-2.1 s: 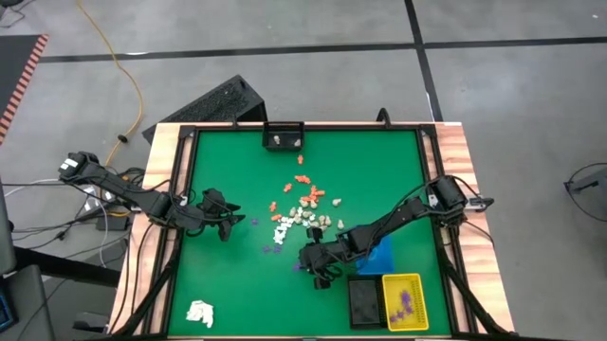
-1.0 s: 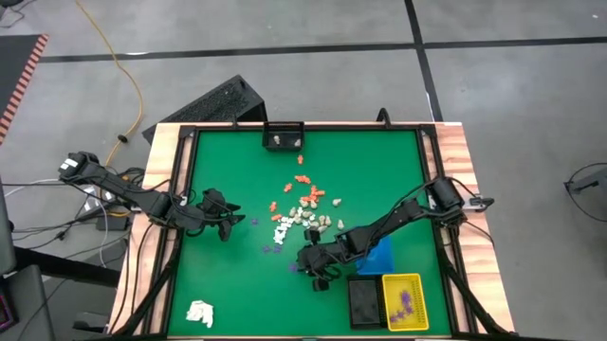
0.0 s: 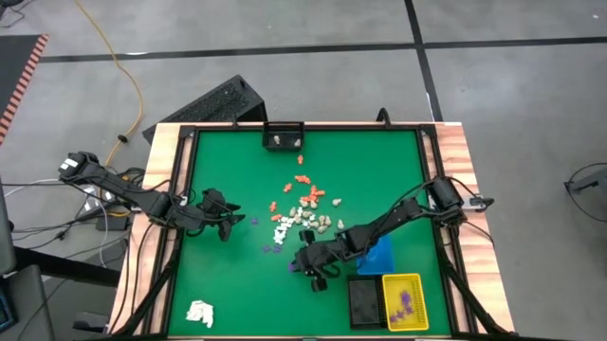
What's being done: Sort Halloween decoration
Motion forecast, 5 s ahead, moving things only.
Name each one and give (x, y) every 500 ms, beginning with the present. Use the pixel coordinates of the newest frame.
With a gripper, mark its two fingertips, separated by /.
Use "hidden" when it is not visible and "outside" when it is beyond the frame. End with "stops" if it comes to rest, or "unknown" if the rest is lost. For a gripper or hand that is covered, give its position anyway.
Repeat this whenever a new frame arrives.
purple toy spider: (292, 267) (290, 266) (288, 266) (288, 264) (288, 262) (287, 256) stops
robot's right gripper: (294, 271)/(292, 264) (292, 270)/(291, 264) (293, 264)/(293, 263) (291, 265)/(291, 264) (294, 269)/(293, 255) (296, 260)/(296, 259) (295, 259)/(295, 258) (287, 262)/(286, 251) (287, 261)/(287, 248) (288, 261)/(287, 249) (288, 254)/(289, 251)

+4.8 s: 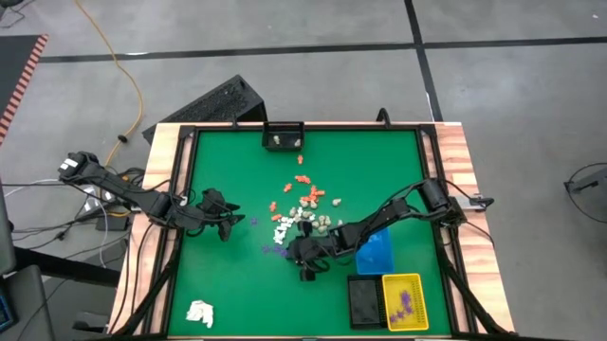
purple toy spider: (285, 253) (286, 251) (299, 256) (340, 266) hidden (396, 298) stops
robot's right gripper: (288, 257)/(288, 249) (289, 252)/(289, 252) (298, 254)/(298, 254) (364, 281)/(364, 281) (407, 300)/(408, 299) (401, 300)/(405, 293) (318, 255)/(320, 245) (287, 252)/(288, 239) (281, 257)/(283, 245) (284, 249)/(285, 244) (285, 248)/(285, 248)

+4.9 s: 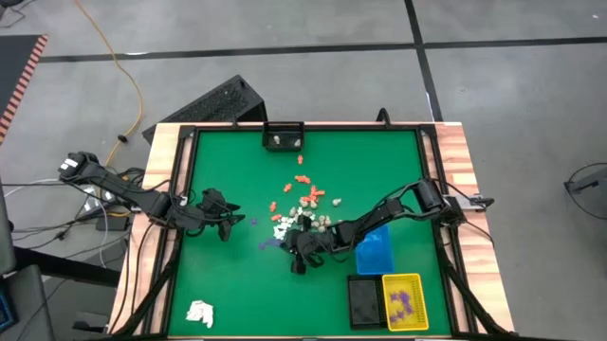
purple toy spider: (278, 243) (308, 258) hidden (394, 296) hidden (398, 307) stops
robot's right gripper: (285, 247)/(285, 247) (297, 257)/(297, 257) (372, 286)/(372, 286) (404, 302)/(404, 301) (401, 305)/(404, 297) (316, 264)/(316, 252) (274, 246)/(274, 233) (258, 257)/(257, 245) (264, 249)/(263, 238) (266, 246)/(265, 244) (265, 249)/(265, 249)

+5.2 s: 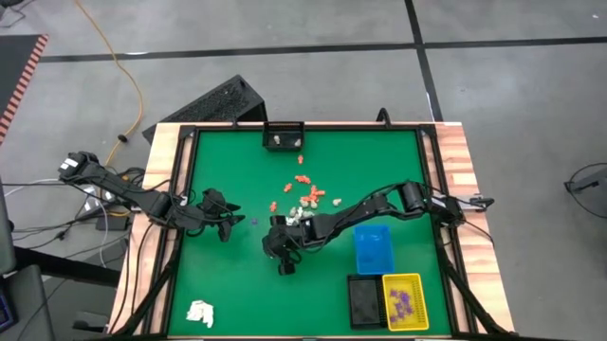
robot's right gripper: (266, 250)/(266, 250) (269, 257)/(269, 256) (267, 256)/(265, 243) (271, 254)/(271, 247) (272, 251)/(272, 250) (270, 250)/(270, 250) (316, 266)/(316, 266) (391, 289)/(391, 289) (412, 303)/(414, 299) (381, 288)/(383, 278) (298, 254)/(298, 244)

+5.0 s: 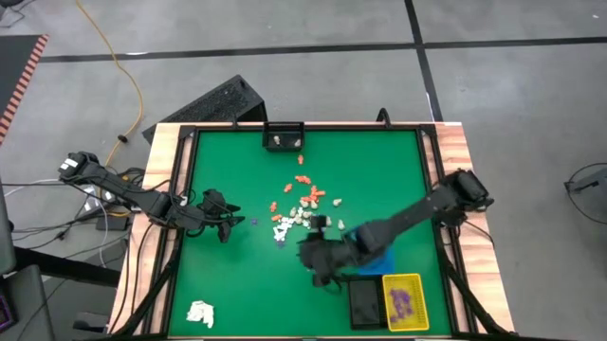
robot's right gripper: (298, 254)/(298, 244) (278, 252)/(276, 243) (280, 254)/(277, 244) (277, 254)/(273, 241) (282, 250)/(280, 240) (279, 245)/(279, 244) (281, 250)/(281, 250) (295, 248)/(296, 235) (288, 248)/(290, 233) stops

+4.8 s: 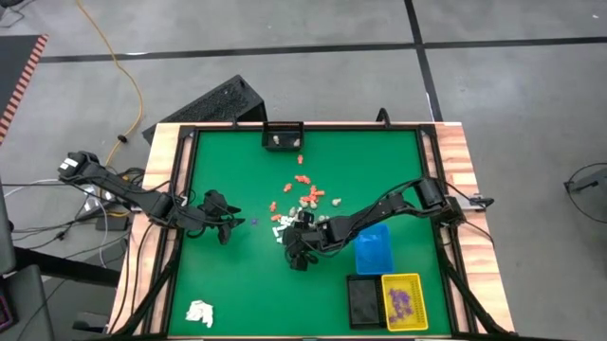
robot's left gripper: (242, 211)/(246, 220) (242, 211)/(246, 220) (242, 211)/(246, 220) (242, 210)/(246, 219) (242, 209)/(246, 217) (242, 208)/(246, 216) (241, 207)/(243, 216) (230, 196)/(232, 204) stops
robot's right gripper: (287, 248)/(290, 234) (291, 244)/(292, 240) (298, 248)/(298, 247) (365, 271)/(365, 271) (408, 298)/(408, 298) (408, 304)/(411, 297) (349, 265)/(352, 253) (280, 233)/(280, 221) (253, 224)/(254, 213) (246, 225)/(247, 209) (255, 226)/(256, 211)

